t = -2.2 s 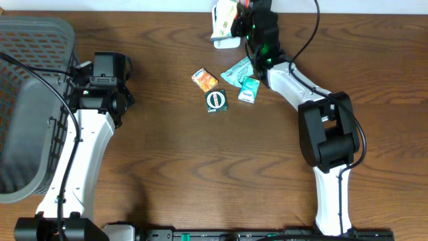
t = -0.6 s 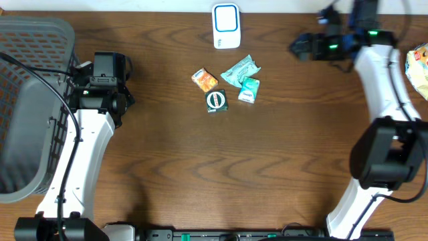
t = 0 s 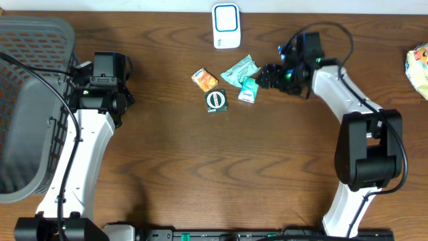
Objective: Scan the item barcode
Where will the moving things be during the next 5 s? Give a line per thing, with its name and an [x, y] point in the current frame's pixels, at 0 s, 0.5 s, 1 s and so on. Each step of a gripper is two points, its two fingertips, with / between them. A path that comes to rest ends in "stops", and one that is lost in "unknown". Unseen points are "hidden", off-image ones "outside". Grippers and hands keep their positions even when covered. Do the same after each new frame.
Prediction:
small teal tissue pack: [249, 90] [249, 90] [252, 88] [248, 82] [239, 74] [228, 77] [241, 45] hidden [232, 7] hidden hidden
robot's right gripper: [257, 82]/[275, 87] [245, 90]/[260, 96] [253, 92]/[253, 92] [249, 82]/[249, 82] [240, 76]/[240, 76] [234, 75]/[234, 75] [247, 54]/[247, 54] [235, 6]/[235, 6] [235, 6]/[235, 6] [264, 6]/[264, 6] [378, 46]/[390, 43]

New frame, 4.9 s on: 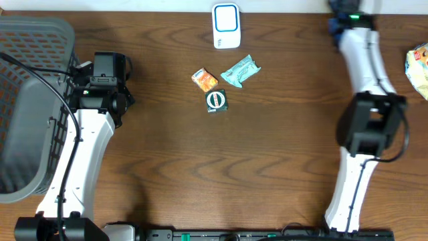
mint green wipes packet: [240, 71] [240, 71] [240, 71] [240, 71] [238, 64] [231, 47] [230, 40] [245, 66] hidden hidden [263, 107]
robot's right gripper: [366, 36]/[367, 36] [364, 61]/[398, 59] [271, 45]/[291, 48] [234, 64]/[256, 72] [243, 67]/[243, 67] [234, 40]/[234, 40] [232, 31]/[232, 31] [261, 65]/[261, 65] [274, 80]/[274, 80] [240, 108]/[254, 100] [249, 99]/[267, 91]

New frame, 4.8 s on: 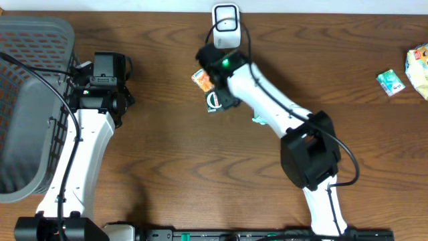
mint green wipes packet: [263, 107] [263, 107] [243, 63] [232, 34] [238, 19] [306, 48] [374, 76] stops
dark green box with white circle: [216, 100] [216, 100] [216, 100] [216, 100] [216, 100] [216, 100] [216, 100] [216, 100] [216, 100] [216, 100] [224, 96]
robot's right gripper: [234, 100]/[255, 88] [257, 110]/[272, 106] [250, 79]/[250, 79] outside [234, 15]/[234, 15] [307, 25]/[307, 25] [361, 62]/[396, 66] [282, 58]/[303, 66] [215, 93]/[241, 89] [201, 105]/[225, 99] [214, 114]/[239, 107]

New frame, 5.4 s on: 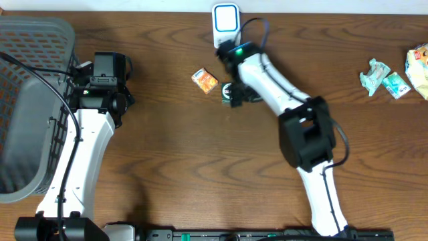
dark green box with white circle: [231, 92] [231, 92] [231, 92] [233, 93] [231, 93] [224, 78] [227, 69] [227, 65] [239, 30] [232, 13] [232, 16]
robot's right gripper: [243, 103]/[269, 99] [219, 89]/[245, 88] [219, 90]/[243, 88] [224, 93]/[241, 90] [218, 97]/[234, 95] [219, 66]/[227, 78] [221, 57]/[225, 75] [222, 54]/[226, 71] [237, 19]/[248, 29] outside outside

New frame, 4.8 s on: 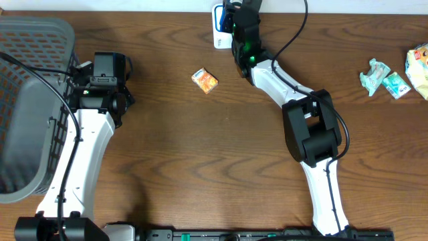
dark green box with white circle: [228, 15] [238, 17] hidden [398, 53] stops
robot's right gripper: [227, 0]/[242, 4] [243, 0]/[259, 3] [367, 28]/[385, 34] [381, 48]/[411, 63] [301, 44]/[323, 53] [228, 49]/[253, 47] [195, 62]/[219, 57] [200, 79]/[214, 75] [204, 77]/[215, 75] [209, 77]/[215, 75] [205, 85]/[212, 84]

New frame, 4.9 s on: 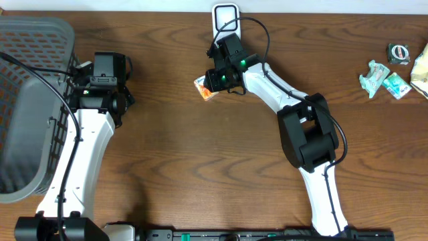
small orange packet: [207, 88] [204, 90] [202, 90] [225, 66] [245, 46] [250, 43] [238, 49] [228, 54] hidden [247, 18] [326, 52]
robot's right gripper: [205, 85]/[213, 83] [196, 91]/[212, 89] [205, 91]/[205, 91] [225, 58]/[225, 58] [249, 47]/[249, 47] [257, 43]/[257, 43] [251, 48]/[251, 48] [236, 38]/[236, 38] [238, 16]/[238, 16] [245, 19]/[245, 19] [353, 40]/[358, 40]

